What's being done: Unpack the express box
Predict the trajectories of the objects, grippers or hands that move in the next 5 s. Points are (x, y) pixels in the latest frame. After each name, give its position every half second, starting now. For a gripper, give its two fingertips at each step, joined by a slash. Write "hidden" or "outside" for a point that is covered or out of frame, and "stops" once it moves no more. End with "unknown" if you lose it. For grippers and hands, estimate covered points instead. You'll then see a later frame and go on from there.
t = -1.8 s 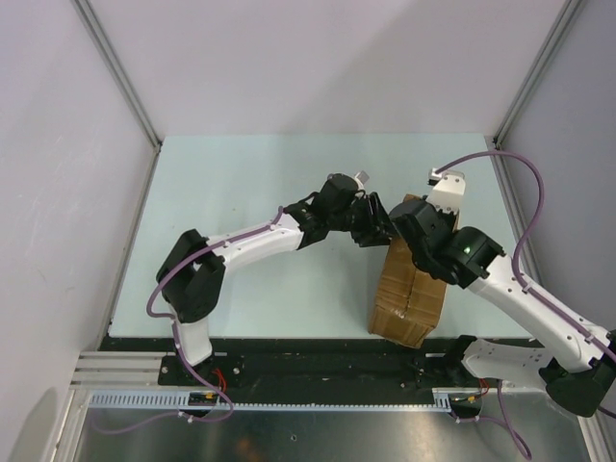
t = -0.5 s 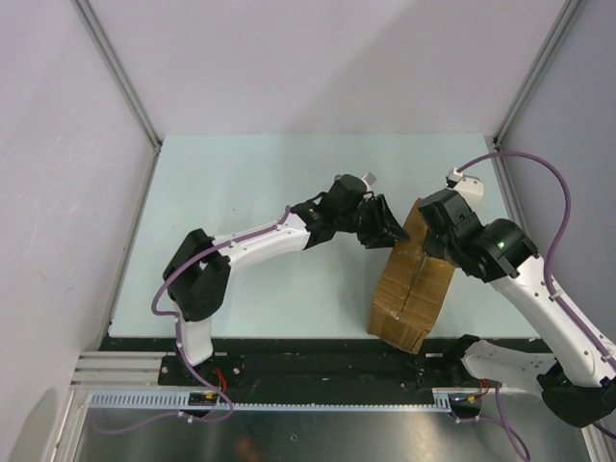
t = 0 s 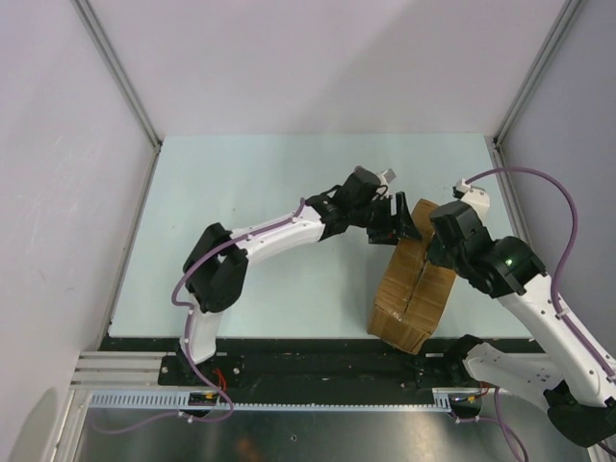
brown cardboard box: (415, 277) (415, 277) (405, 270) (413, 259) (421, 248) (427, 244) (430, 247) (429, 249) (421, 245) (412, 236) (403, 226)
yellow utility knife: hidden hidden (419, 244) (423, 231) (428, 219) (447, 192) (467, 167) hidden hidden hidden hidden
robot's left gripper: (400, 244)/(420, 240) (405, 240)/(418, 240) (394, 229)/(408, 229) (385, 223)/(403, 222) (387, 218)/(405, 218) (397, 217)/(413, 216) (399, 217)/(416, 217) (398, 222)/(418, 223) (386, 221)/(403, 221) (346, 215)/(363, 213) (339, 198)/(356, 197)
robot's right gripper: (429, 249)/(432, 250) (427, 249)/(430, 250) (417, 237)/(420, 238) (413, 228)/(416, 228) (424, 211)/(426, 211) (439, 185)/(442, 186) (485, 173)/(487, 175) (468, 220)/(470, 221) (442, 207)/(444, 209) (390, 182)/(392, 183) (389, 162)/(391, 162)

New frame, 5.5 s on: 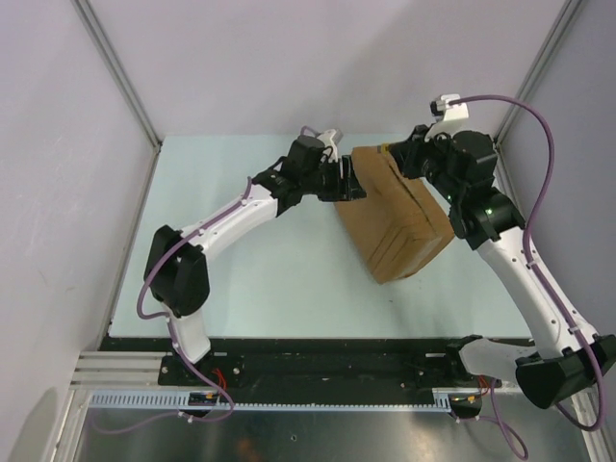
brown cardboard box: (393, 215) (395, 212) (394, 213) (390, 215) (383, 219) (378, 218) (378, 218) (378, 218) (378, 218) (380, 221) (383, 225)
robot's left gripper: (348, 194)/(365, 194) (347, 196)/(365, 196) (373, 130)/(392, 134) (382, 164)/(400, 170) (374, 168)/(392, 175) (373, 169)/(384, 174) (371, 170)/(383, 175) (369, 172)/(381, 176) (368, 172)/(380, 177) (365, 173)/(376, 177) (370, 178)/(380, 182)
robot's right gripper: (393, 146)/(396, 145) (414, 171)/(417, 171) (415, 176)/(418, 176) (418, 180)/(421, 180) (394, 187)/(397, 186) (391, 191)/(394, 190) (389, 184)/(392, 183) (389, 192)/(391, 191) (390, 194)/(392, 193) (395, 209)/(398, 207) (402, 218)/(404, 216)

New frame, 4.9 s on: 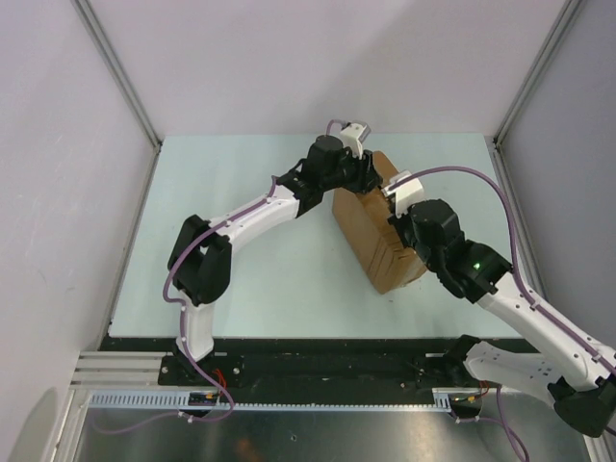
brown cardboard box: (381, 223) (383, 225) (383, 225) (383, 225) (384, 225) (385, 226) (386, 226) (387, 225) (392, 218) (381, 216) (365, 213)
robot's left gripper: (369, 177)/(379, 181) (371, 178)/(380, 182) (370, 176)/(379, 180) (370, 176)/(379, 180) (371, 178)/(379, 181) (371, 178)/(380, 182) (371, 178)/(379, 182) (369, 177)/(378, 180) (365, 172)/(373, 174) (353, 177)/(366, 181) (334, 171)/(354, 176)
robot's right gripper: (400, 216)/(403, 215) (406, 218)/(409, 217) (392, 203)/(395, 202) (390, 203)/(393, 201) (399, 212)/(401, 210) (410, 229)/(412, 227) (419, 234)/(422, 232) (431, 238)/(434, 236) (460, 223)/(464, 222) (446, 213)/(449, 213) (433, 195)/(436, 194)

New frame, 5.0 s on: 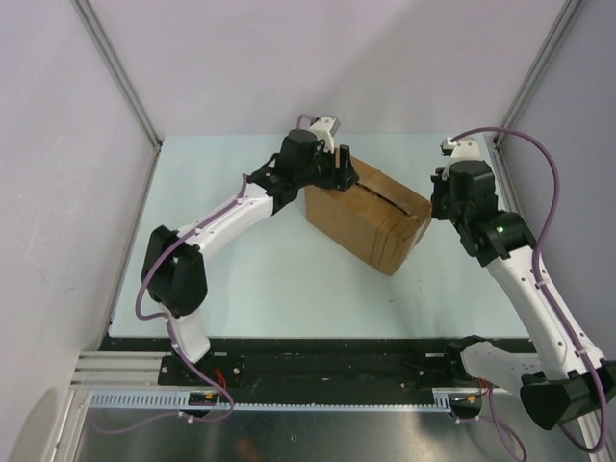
brown cardboard box: (367, 214) (334, 213) (299, 216) (278, 221) (263, 229) (257, 232) (256, 231) (256, 233) stops
yellow utility knife: hidden hidden (364, 181) (357, 182) (356, 185) (343, 214) (324, 254) (325, 243) (332, 229) (334, 202) (327, 175)
robot's left gripper: (336, 172)/(356, 177) (308, 186)/(330, 190) (305, 182)/(325, 187) (312, 191)/(326, 195) (298, 203)/(310, 207) (297, 198)/(309, 202) (295, 197)/(308, 201) (293, 196)/(306, 200) (288, 195)/(302, 198) (288, 194)/(295, 195) (289, 195)/(292, 196)
robot's right gripper: (434, 197)/(437, 197) (399, 174)/(402, 174) (364, 181)/(366, 180) (342, 183)/(344, 182) (345, 183)/(347, 182) (333, 222)/(335, 221) (319, 263)/(321, 262) (325, 242)/(327, 241) (328, 229)/(330, 229) (345, 183)/(347, 182) (326, 171)/(328, 170)

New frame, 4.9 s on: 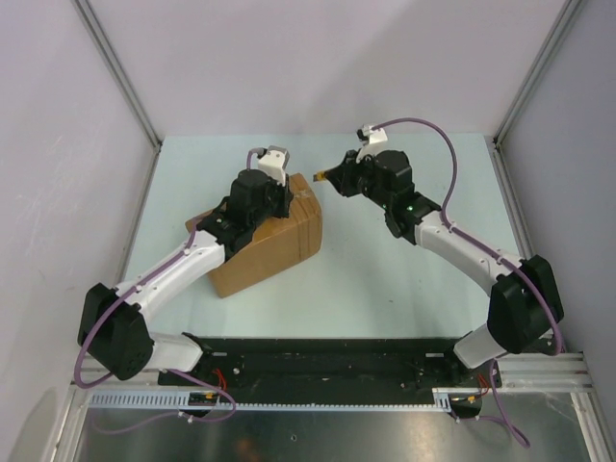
brown cardboard box: (256, 237) (256, 237) (256, 237) (245, 236) (241, 234) (241, 234) (241, 234) (241, 234) (238, 236) (224, 238) (223, 239)
yellow utility knife: (327, 175) (325, 176) (326, 198) (322, 215) (328, 213) (320, 209) (320, 211) (320, 214) (335, 193) (304, 193) (284, 190)
robot's left gripper: (289, 195)/(293, 196) (289, 195)/(292, 196) (289, 196)/(291, 196) (282, 202)/(286, 203) (280, 213)/(283, 214) (280, 214)/(285, 215) (282, 213)/(286, 214) (281, 214)/(286, 214) (275, 213)/(287, 215) (254, 214)/(281, 217) (240, 219)/(263, 219)
robot's right gripper: (327, 173)/(329, 172) (327, 172)/(329, 172) (324, 197)/(326, 197) (314, 220)/(317, 219) (326, 216)/(328, 215) (321, 206)/(324, 206) (323, 203)/(325, 203) (322, 212)/(324, 213) (335, 192)/(338, 192) (304, 191)/(306, 190) (286, 186)/(288, 186)

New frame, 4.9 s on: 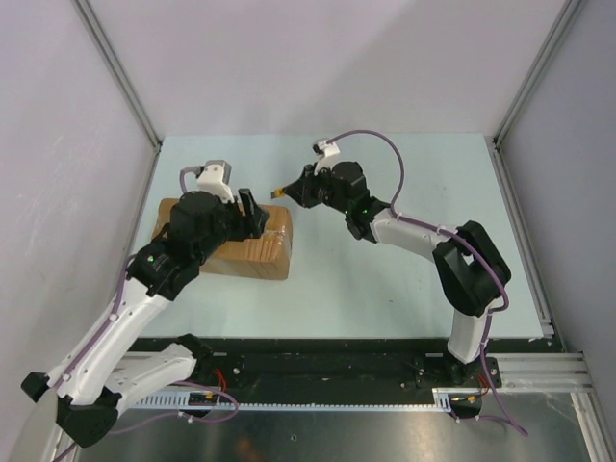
brown cardboard box: (223, 239) (223, 239) (223, 239) (228, 236) (241, 229) (253, 226) (263, 221) (258, 221) (254, 223) (259, 222) (263, 222)
yellow utility knife: (284, 191) (284, 189) (273, 193) (274, 199) hidden hidden hidden hidden hidden (294, 211) hidden
robot's left gripper: (242, 212)/(266, 212) (230, 244)/(230, 244) (224, 277)/(224, 277) (203, 267)/(203, 267) (214, 248)/(219, 244) (222, 242)/(229, 237) (230, 238)/(239, 232) (202, 215)/(226, 205) (223, 215)/(247, 207) (231, 214)/(251, 210) (238, 214)/(253, 212)
robot's right gripper: (286, 188)/(288, 188) (285, 186)/(287, 186) (274, 191)/(276, 190) (277, 205)/(278, 205) (279, 224)/(281, 223) (284, 233)/(286, 232) (293, 232)/(295, 230) (292, 230)/(294, 229) (288, 230)/(290, 229) (292, 212)/(294, 210) (254, 257)/(255, 253)

